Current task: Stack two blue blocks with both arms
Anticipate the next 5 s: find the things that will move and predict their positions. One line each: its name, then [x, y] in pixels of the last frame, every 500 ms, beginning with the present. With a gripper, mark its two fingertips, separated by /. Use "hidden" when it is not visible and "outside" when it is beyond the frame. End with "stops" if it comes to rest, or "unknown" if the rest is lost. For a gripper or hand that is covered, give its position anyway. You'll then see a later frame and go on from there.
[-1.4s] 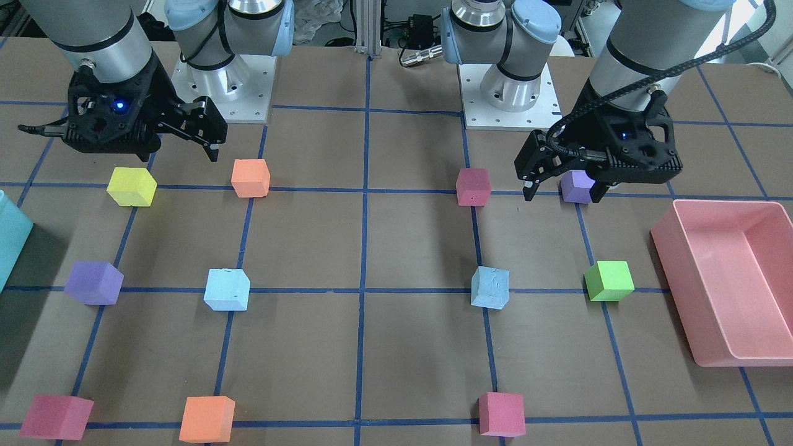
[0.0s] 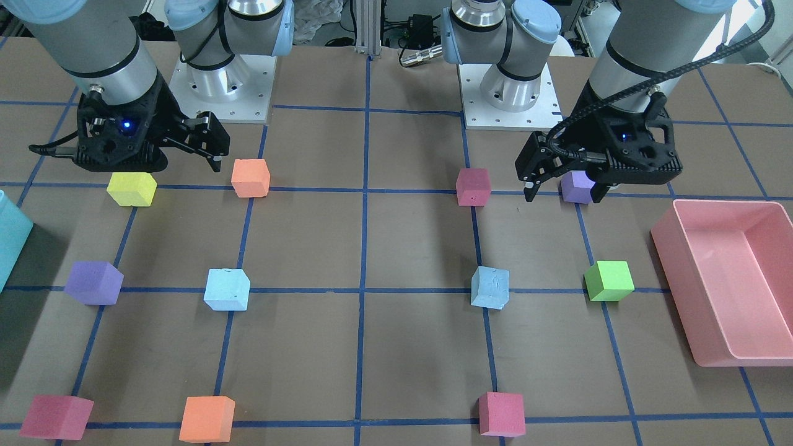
light blue block: [227, 289] [227, 289] [227, 289] [227, 289] [227, 289] [227, 289] [267, 312] [307, 335] [343, 354] [356, 352] [358, 350]
robot's left gripper: [590, 200]/[529, 198] [589, 200]/[529, 198] [584, 205]/[524, 203] [578, 230]/[520, 229] [566, 256]/[511, 255] [537, 278]/[488, 277] [515, 289]/[469, 285] [511, 287]/[467, 283] [514, 286]/[471, 282] [508, 287]/[480, 285] [509, 291]/[487, 289]
robot's right gripper: [217, 170]/[155, 171] [221, 232]/[162, 232] [236, 269]/[183, 271] [246, 274]/[198, 275] [250, 286]/[203, 287] [245, 291]/[212, 292] [238, 303]/[208, 304] [297, 331]/[266, 331] [357, 351]/[327, 350] [368, 350]/[339, 350] [371, 348]/[342, 348]

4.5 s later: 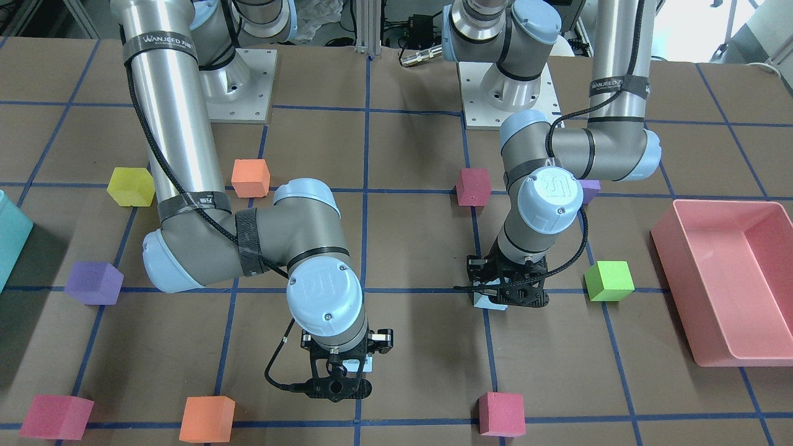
light blue block: [491, 289] [496, 294] [498, 298] [492, 303] [464, 311] [413, 326] [381, 335] [358, 341] [355, 342] stops
robot's left gripper: [509, 287]/[479, 285] [508, 290]/[486, 289] [514, 296]/[491, 294] [510, 299]/[486, 298] [480, 305]/[455, 306] [425, 320]/[399, 321] [393, 335]/[366, 337] [381, 338]/[355, 340] [375, 338]/[350, 340] [377, 338]/[343, 341] [398, 337]/[342, 339]
robot's right gripper: [367, 351]/[338, 350] [371, 348]/[342, 348] [380, 345]/[334, 345] [356, 345]/[301, 342] [273, 295]/[212, 288] [250, 234]/[189, 228] [235, 214]/[175, 207] [202, 209]/[138, 204] [200, 200]/[136, 195] stops

